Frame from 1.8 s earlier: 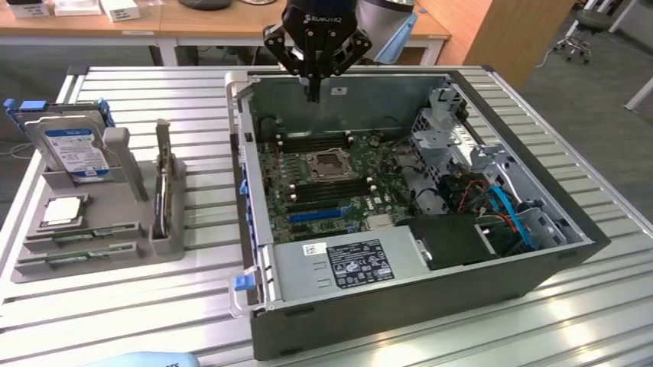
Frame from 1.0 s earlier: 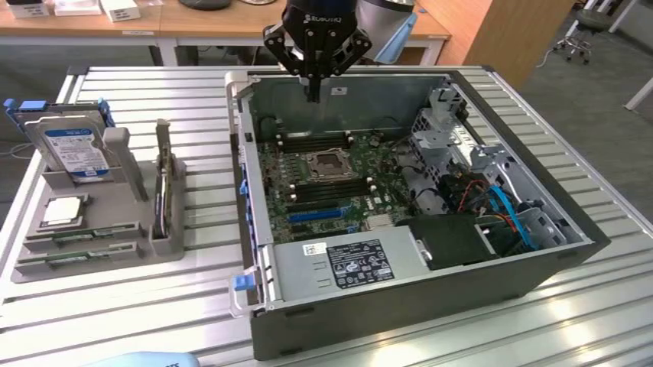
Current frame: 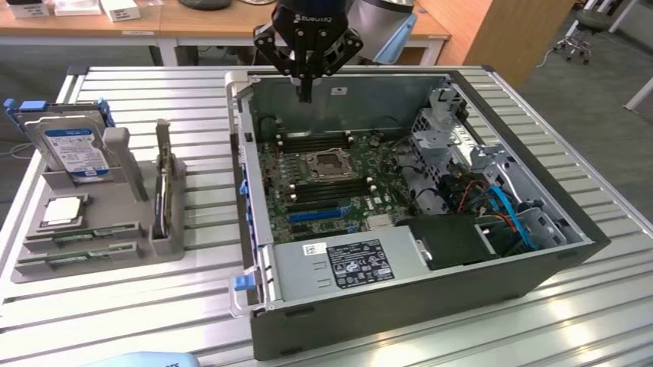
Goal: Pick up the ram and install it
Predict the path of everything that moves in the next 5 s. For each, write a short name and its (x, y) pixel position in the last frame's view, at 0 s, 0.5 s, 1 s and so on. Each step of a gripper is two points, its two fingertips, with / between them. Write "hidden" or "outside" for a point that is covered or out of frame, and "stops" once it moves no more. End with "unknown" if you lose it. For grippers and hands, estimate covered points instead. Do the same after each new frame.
black Robotiq gripper: (302, 102)/(308, 102) (295, 102)/(301, 102) (287, 102)/(294, 102) (279, 102)/(285, 102) (271, 103)/(277, 103) (263, 103)/(269, 103) (254, 104)/(260, 104) (247, 104)/(253, 104) (243, 104)/(249, 104) (239, 104)/(245, 104) (234, 104)/(240, 104)

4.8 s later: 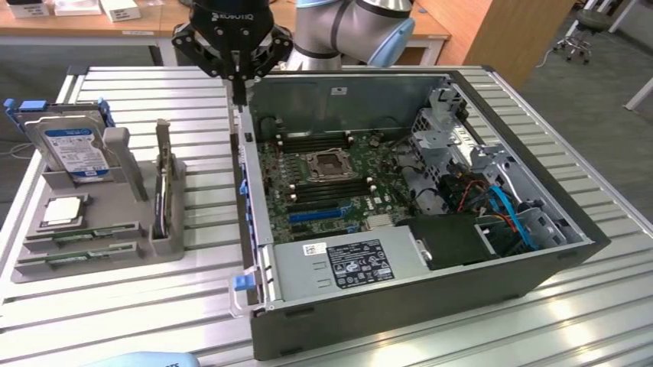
black Robotiq gripper: (237, 104)/(243, 104) (230, 105)/(236, 105) (223, 105)/(229, 105) (213, 106)/(220, 106) (204, 106)/(210, 106) (193, 107)/(200, 107) (182, 108)/(189, 108) (171, 108)/(178, 108) (156, 109)/(163, 109) (141, 110)/(149, 110) (127, 111)/(134, 111)

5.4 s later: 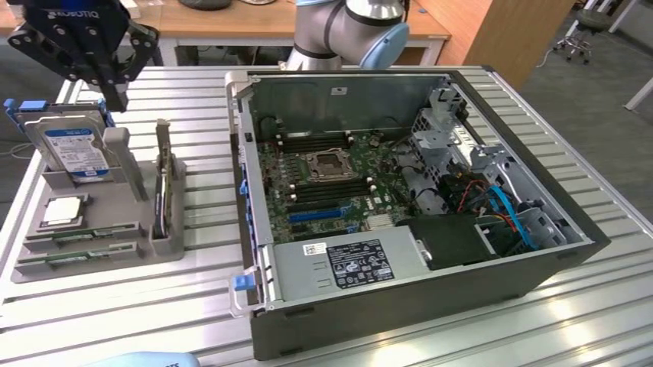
black Robotiq gripper: (115, 111)/(122, 111) (103, 112)/(110, 112) (90, 113)/(97, 113) (82, 114)/(89, 114) (74, 114)/(81, 114) (66, 115)/(74, 115) (59, 115)/(66, 115) (57, 116)/(64, 116) (57, 117)/(64, 117) stops

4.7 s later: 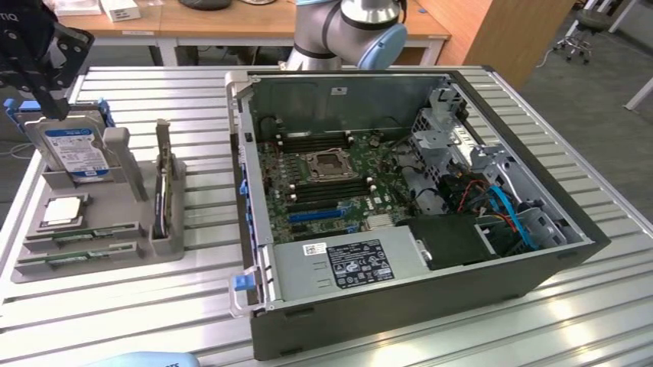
black Robotiq gripper: (56, 119)/(63, 119) (54, 123)/(61, 123) (51, 128)/(59, 128) (50, 131)/(57, 131) stops

